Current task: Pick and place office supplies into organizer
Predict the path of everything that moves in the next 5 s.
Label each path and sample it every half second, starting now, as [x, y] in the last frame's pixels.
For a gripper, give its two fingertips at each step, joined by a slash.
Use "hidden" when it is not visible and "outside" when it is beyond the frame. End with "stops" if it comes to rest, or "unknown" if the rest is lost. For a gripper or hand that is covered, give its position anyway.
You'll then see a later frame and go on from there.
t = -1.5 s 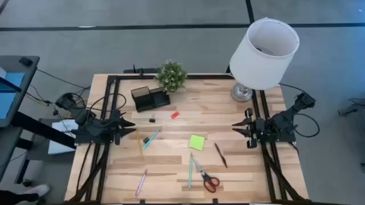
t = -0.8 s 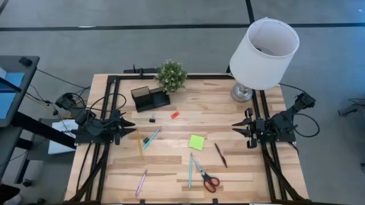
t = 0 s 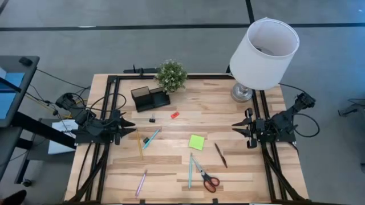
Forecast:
robot's left gripper: [135, 125]/[136, 130] [135, 125]/[136, 130] [135, 125]/[136, 130] [135, 120]/[136, 125] [135, 124]/[136, 128] [135, 121]/[136, 124] [134, 117]/[136, 120] [137, 119]/[139, 122] [139, 120]/[141, 123] [139, 118]/[141, 121] [139, 117]/[141, 118]
robot's right gripper: [232, 129]/[232, 126] [232, 129]/[232, 126] [232, 129]/[232, 126] [232, 129]/[232, 126] [232, 129]/[232, 126] [232, 126]/[232, 123] [228, 127]/[228, 124] [226, 129]/[226, 126] [225, 130]/[225, 127] [223, 129]/[224, 124] [221, 132]/[222, 127]

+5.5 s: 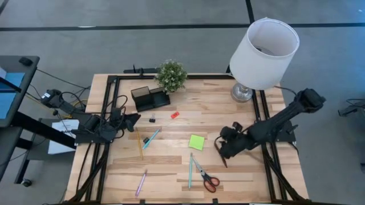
black pen: [221, 155] [221, 155] [219, 156] [218, 157] [214, 153] [200, 127] [181, 107] [157, 96] [138, 87] [140, 88] [142, 88]
robot's left gripper: [138, 114]/[141, 115] [138, 112]/[141, 114] [140, 115]/[142, 118] [140, 115]/[142, 118] [140, 115]/[142, 118] [140, 115]/[143, 117] [133, 101]/[136, 105] [122, 89]/[125, 94] stops
robot's right gripper: [220, 142]/[222, 137] [217, 145]/[221, 142] [212, 149]/[216, 146] [212, 152]/[216, 149] [212, 149]/[212, 149] [202, 135]/[202, 135] [168, 102]/[168, 101] [148, 81]/[148, 80] [136, 83]/[136, 82] [138, 81]/[139, 81] [141, 82]/[142, 80]

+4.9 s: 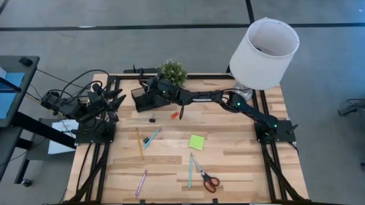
black pen: [143, 88] [142, 92] [141, 94] stops
robot's left gripper: [123, 90]/[126, 95] [123, 90]/[127, 95] [125, 93]/[128, 98] [128, 113]/[130, 115] [128, 120]/[132, 122] [135, 142]/[137, 146] [141, 148]/[143, 153] [141, 144]/[143, 149] [143, 144]/[144, 148] [142, 144]/[144, 149] [143, 147]/[143, 147]
robot's right gripper: [140, 82]/[142, 81] [141, 87]/[144, 84] [133, 94]/[136, 88] [162, 115]/[162, 111] [183, 108]/[184, 104] [204, 95]/[207, 92] [205, 103]/[207, 99] stops

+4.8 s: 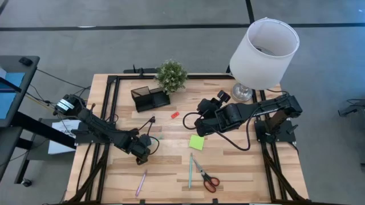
blue pen: [150, 143] hidden hidden hidden hidden hidden [140, 93] stops
robot's left gripper: [143, 146]/[143, 147] [139, 138]/[139, 138] [135, 106]/[135, 106] [125, 95]/[125, 95] [129, 96]/[129, 96] [130, 90]/[131, 92] [131, 84]/[133, 88] [119, 99]/[122, 102] [120, 121]/[124, 123] [130, 120]/[134, 122] [133, 124]/[137, 126]
robot's right gripper: [203, 104]/[206, 101] [202, 104]/[205, 101] [201, 111]/[204, 108] [201, 117]/[203, 113] [201, 117]/[203, 114] [201, 117]/[203, 114] [204, 113]/[207, 110] [209, 106]/[212, 102] [199, 113]/[201, 110] [191, 117]/[193, 113] [193, 119]/[194, 115]

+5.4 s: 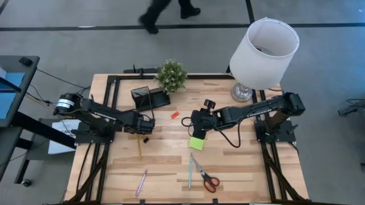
robot's left gripper: [132, 129]/[137, 130] [133, 127]/[137, 127] [133, 129]/[137, 128] [134, 127]/[137, 126] [138, 126]/[138, 126] [145, 119]/[145, 119] [130, 133]/[130, 133] [121, 142]/[121, 142] [113, 147]/[113, 147] [119, 143]/[119, 143] [130, 132]/[130, 132]
robot's right gripper: [195, 118]/[196, 114] [195, 117]/[196, 113] [196, 112]/[198, 109] [196, 113]/[198, 109] [197, 113]/[198, 109] [194, 114]/[195, 110] [185, 121]/[185, 117] [170, 131]/[169, 127] [171, 129]/[171, 125] [171, 128]/[170, 125] [169, 126]/[169, 122]

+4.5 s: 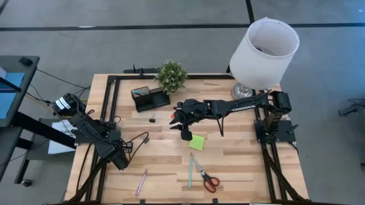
robot's left gripper: [119, 143]/[119, 143] [130, 132]/[130, 132] [133, 128]/[134, 129] [133, 124]/[137, 125] [136, 124]/[140, 125] [137, 124]/[140, 126] [141, 126]/[141, 127] [146, 125]/[146, 125] [146, 123]/[146, 123] [133, 128]/[133, 128] [135, 147]/[135, 147]
robot's right gripper: [171, 128]/[170, 125] [169, 126]/[169, 122] [169, 129]/[168, 126] [169, 133]/[169, 129] [169, 133]/[169, 129] [170, 134]/[170, 130] [170, 133]/[170, 130] [167, 132]/[167, 128] [161, 139]/[161, 136] [161, 135]/[160, 132] [160, 124]/[160, 121]

